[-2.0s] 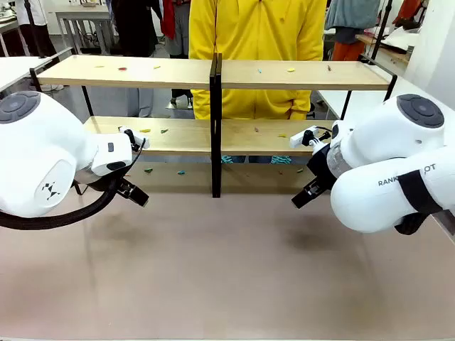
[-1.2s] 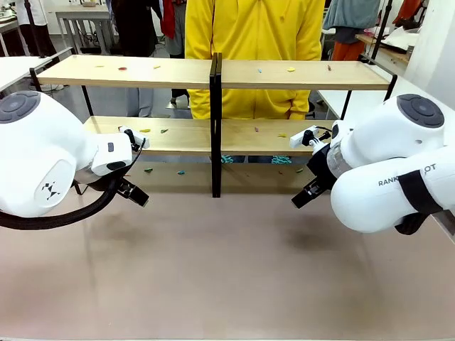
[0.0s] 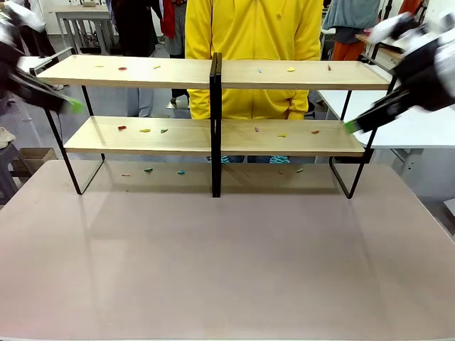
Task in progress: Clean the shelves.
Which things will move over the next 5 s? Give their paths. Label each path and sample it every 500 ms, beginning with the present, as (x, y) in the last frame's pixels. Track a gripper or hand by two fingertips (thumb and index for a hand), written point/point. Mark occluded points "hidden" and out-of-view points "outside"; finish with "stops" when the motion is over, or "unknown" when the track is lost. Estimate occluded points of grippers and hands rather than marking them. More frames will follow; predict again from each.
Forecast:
turquoise microfiber duster: (279, 156) (276, 154) (273, 152) (271, 111) (270, 61) (269, 10) (275, 0) (283, 2) (291, 8) (298, 14) (297, 13)
right gripper: (346, 129)/(350, 124) (360, 122)/(363, 117) (374, 115)/(376, 109) (378, 114)/(380, 109) (379, 115)/(381, 109) (379, 115)/(382, 110) (391, 94)/(393, 90) (398, 78)/(401, 76) (397, 81)/(400, 77) (395, 83)/(398, 78) (380, 71)/(382, 61)
hand on the right: outside outside (286, 118)/(289, 126) (284, 86)/(286, 92) (282, 47)/(281, 50) (279, 8)/(277, 8) (281, 0)/(276, 0) (284, 3)/(277, 4) (287, 11)/(278, 15) (290, 19)/(280, 26) (288, 19)/(277, 27)

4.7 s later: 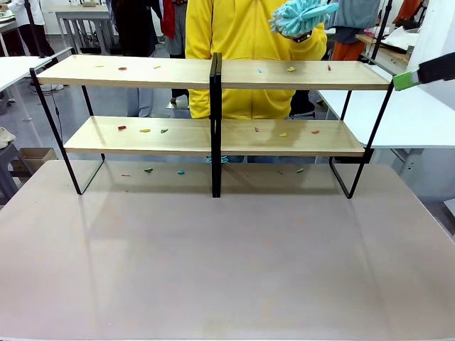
turquoise microfiber duster: (301, 16) (294, 11) (286, 5) (284, 2) (291, 3) (296, 5) (296, 6) (296, 5) (297, 4) (303, 1) hidden
turquoise microfiber duster: (217, 157) (217, 157) (218, 157) (219, 157) (219, 157) (218, 157) (218, 157) (218, 157) (220, 157) (226, 157) (221, 158)
right gripper: (395, 84)/(397, 79) (370, 62)/(372, 49) (346, 40)/(347, 18) (334, 24)/(332, 0) (333, 19)/(329, 0) (312, 16)/(309, 0) (308, 15)/(307, 0) (304, 9)/(304, 0) (305, 4)/(305, 0) outside outside
hand on the right: (291, 23)/(280, 31) (287, 17)/(275, 25) (283, 12)/(271, 20) (283, 9)/(271, 16) (289, 10)/(277, 17) (292, 11)/(282, 18) (292, 12)/(282, 19) (292, 11)/(282, 18) (281, 7)/(271, 5) (277, 77)/(272, 84) (279, 117)/(278, 126)

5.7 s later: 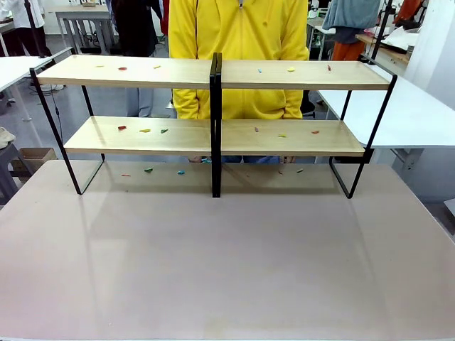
turquoise microfiber duster: hidden hidden hidden hidden (363, 14) (343, 25) (310, 44) (316, 51) (347, 51) (379, 50) (377, 0)
turquoise microfiber duster: (210, 159) (224, 158) (242, 140) (247, 121) (242, 111) (240, 120) (242, 141) (257, 152) (282, 155) (307, 158) (310, 160)
small light blue scrap: (259, 70) (259, 70) (259, 70) (259, 70) (259, 70) hidden hidden hidden hidden hidden (365, 69)
right gripper: outside outside outside outside (438, 11)/(435, 3) (401, 24)/(398, 16) (338, 45)/(336, 38) (333, 54)/(331, 47) (366, 54)/(363, 46) (399, 54)/(396, 46) (403, 3)/(400, 0)
hand on the left: (201, 158)/(198, 163) (209, 157)/(206, 163) (234, 131)/(231, 138) (244, 105)/(241, 112) (236, 89)/(233, 98) (239, 93)/(235, 101) (249, 109)/(244, 116) (264, 116)/(259, 122) (283, 117)/(278, 124) (301, 118)/(296, 125) (304, 120)/(299, 127)
hand on the right: (283, 158)/(286, 163) (275, 158)/(278, 163) (263, 133)/(266, 139) outside outside outside outside outside outside outside outside

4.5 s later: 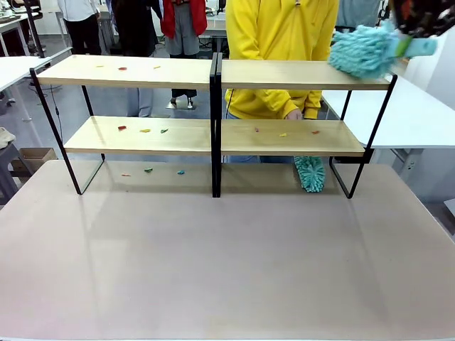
turquoise microfiber duster: (379, 50) (377, 0) (352, 37) hidden hidden hidden (380, 26) (384, 39) (413, 42) (394, 22) hidden
turquoise microfiber duster: (307, 158) (310, 160) (310, 160) (313, 155) (315, 151) (295, 150) (294, 151) (319, 147) (305, 139) (265, 143) hidden
small light blue scrap: hidden (365, 69) (365, 69) (365, 69) (365, 69) (365, 69) (365, 69) hidden hidden (360, 180) (360, 180)
right gripper: (399, 54)/(396, 46) (403, 3)/(400, 0) (397, 31)/(395, 23) outside outside outside (435, 21)/(432, 14) (428, 35)/(426, 27) (447, 39)/(445, 31) (434, 23)/(431, 15) outside
hand on the left: (301, 118)/(296, 125) (304, 120)/(299, 127) (304, 120)/(299, 127) (300, 117)/(295, 124) (297, 114)/(292, 120) (282, 114)/(276, 120) (285, 116)/(279, 121) (300, 113)/(295, 119) (285, 109)/(280, 115) (244, 116)/(239, 122) (213, 149)/(210, 154)

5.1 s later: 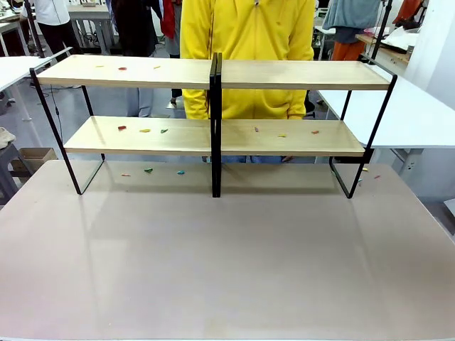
turquoise microfiber duster: hidden hidden hidden hidden hidden hidden (406, 16) (335, 44) (336, 57) (337, 71) (338, 84)
turquoise microfiber duster: hidden hidden hidden (204, 139) (199, 53) (194, 28) (179, 40) (164, 43) (162, 42) stops
thin yellow scrap: (100, 66) (100, 66) (100, 66) (100, 66) (100, 66) (100, 66) (100, 66) (97, 66) (90, 65) (84, 65) (77, 64)
small red scrap: (122, 69) (122, 69) (122, 69) (122, 69) (122, 69) (122, 69) (122, 69) (121, 76) (116, 95) (112, 113) (108, 131)
right gripper: outside outside outside outside outside outside outside (415, 51)/(413, 41) (421, 61)/(418, 52) (426, 72)/(424, 62) (432, 82)/(430, 72)
hand on the left: (208, 156)/(205, 162) (202, 158)/(199, 163) (198, 158)/(196, 163) outside (181, 7)/(176, 25) (184, 5)/(177, 22) (179, 9)/(168, 20) (169, 14)/(155, 18) (167, 13)/(152, 17) (164, 12)/(150, 17) (161, 11)/(147, 16)
hand on the right: (284, 156)/(282, 161) (283, 158)/(285, 164) (278, 157)/(281, 163) (269, 153)/(269, 158) outside outside outside outside outside outside outside

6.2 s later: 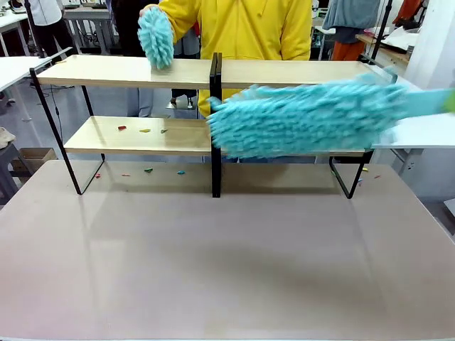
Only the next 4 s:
turquoise microfiber duster: (341, 115) (292, 120) (243, 125) (207, 130) (192, 134) (177, 137) (161, 137) (143, 135) (133, 134)
turquoise microfiber duster: (156, 38) (126, 23) (97, 9) (87, 8) (107, 29) (104, 26) (77, 40) (119, 120) (194, 153)
thin yellow scrap: (62, 63) (65, 63) (69, 63) (71, 63) (71, 63) (71, 63) hidden hidden hidden
small yellow scrap: (65, 61) (69, 60) (72, 58) (74, 58) (74, 58) (66, 102) (54, 169) stops
small yellow scrap: (145, 131) (145, 131) (145, 131) (145, 131) (145, 131) (145, 131) (140, 131) (125, 132) (114, 131)
small green scrap: (164, 131) (164, 131) (164, 131) (164, 131) hidden hidden hidden (134, 128) hidden
right gripper: (446, 107)/(444, 97) (369, 122)/(370, 114) (291, 138)/(296, 131) (234, 150)/(242, 144) (207, 157)/(217, 152) (185, 162)/(196, 158) (170, 163)/(181, 160) (156, 163)/(167, 159) (149, 163)/(160, 159)
hand on the left: (154, 9)/(141, 14) (134, 7)/(125, 14) (114, 6)/(109, 14) (108, 8)/(107, 17) (124, 12)/(129, 25) (123, 10)/(126, 24) (107, 2)/(103, 15) outside outside

